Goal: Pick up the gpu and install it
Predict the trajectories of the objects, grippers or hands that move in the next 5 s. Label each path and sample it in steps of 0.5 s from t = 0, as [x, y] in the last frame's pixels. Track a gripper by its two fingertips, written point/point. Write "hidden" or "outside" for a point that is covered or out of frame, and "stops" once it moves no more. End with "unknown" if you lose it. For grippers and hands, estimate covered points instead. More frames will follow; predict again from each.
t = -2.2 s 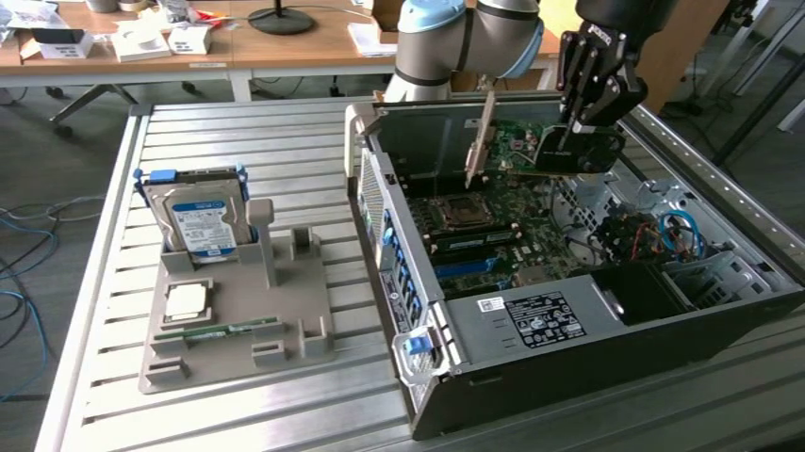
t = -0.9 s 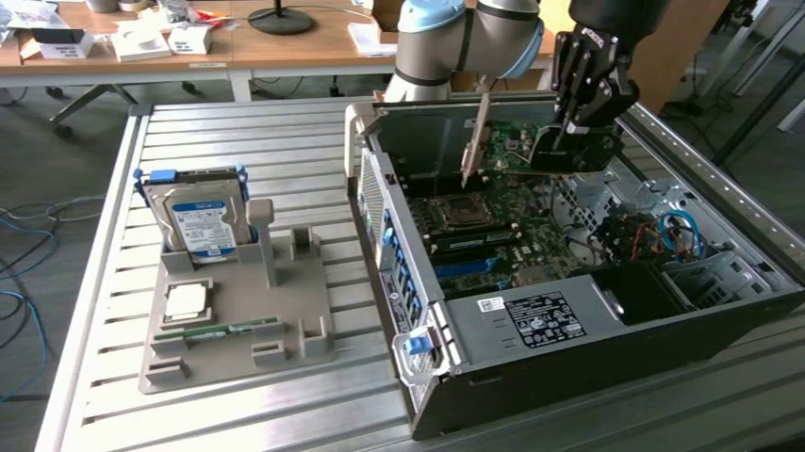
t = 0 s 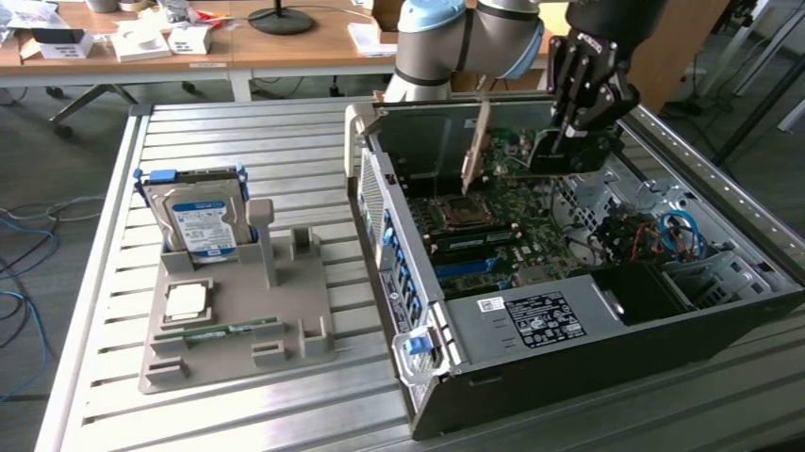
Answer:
graphics card with metal bracket: [536, 151] [534, 154] [530, 160] [526, 166] [522, 171] [518, 177] [514, 183] [511, 187] [506, 193] [501, 200] [496, 205]
gripper: [555, 138]/[561, 147] [553, 141]/[560, 150] [550, 147]/[556, 156] [545, 153]/[551, 162] [539, 159]/[546, 169] [536, 165]/[542, 175] [532, 171]/[539, 180] [529, 175]/[536, 184] [523, 179]/[530, 189] [518, 185]/[525, 195] [514, 191]/[520, 200]

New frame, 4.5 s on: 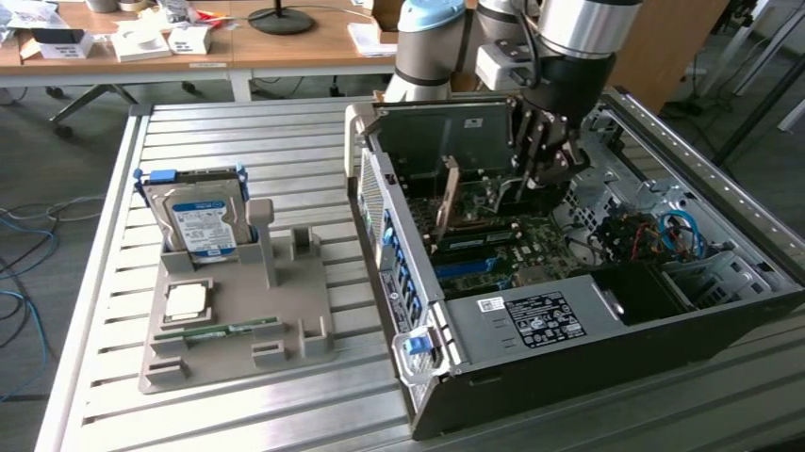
graphics card with metal bracket: [501, 200] [496, 205] [491, 211] [488, 216] [486, 218] stops
gripper: [518, 185]/[525, 195] [514, 191]/[520, 200] [510, 196]/[516, 206] [505, 202]/[511, 211] [504, 205]/[510, 214] stops

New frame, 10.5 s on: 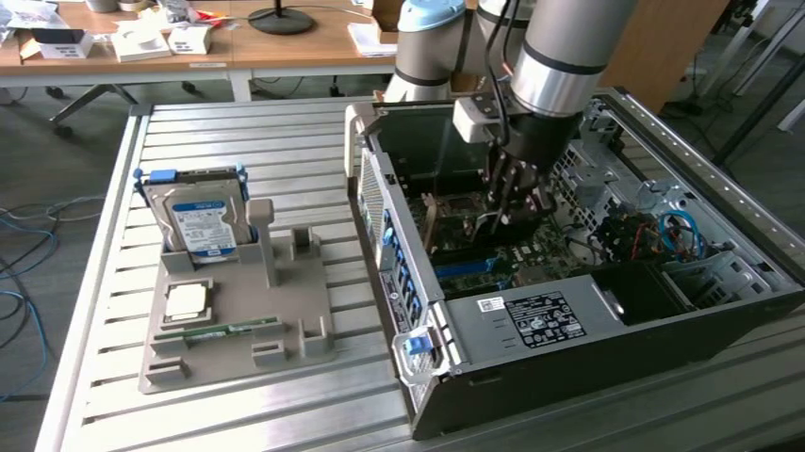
graphics card with metal bracket: [479, 229] [478, 231] [477, 233] [476, 236] [475, 238] [473, 239] [472, 240] stops
gripper: [494, 218]/[499, 228] [493, 221]/[499, 231] [492, 224]/[498, 233] [491, 226]/[496, 236] [490, 228]/[495, 238] [489, 231]/[494, 240] [484, 234]/[489, 244] stops

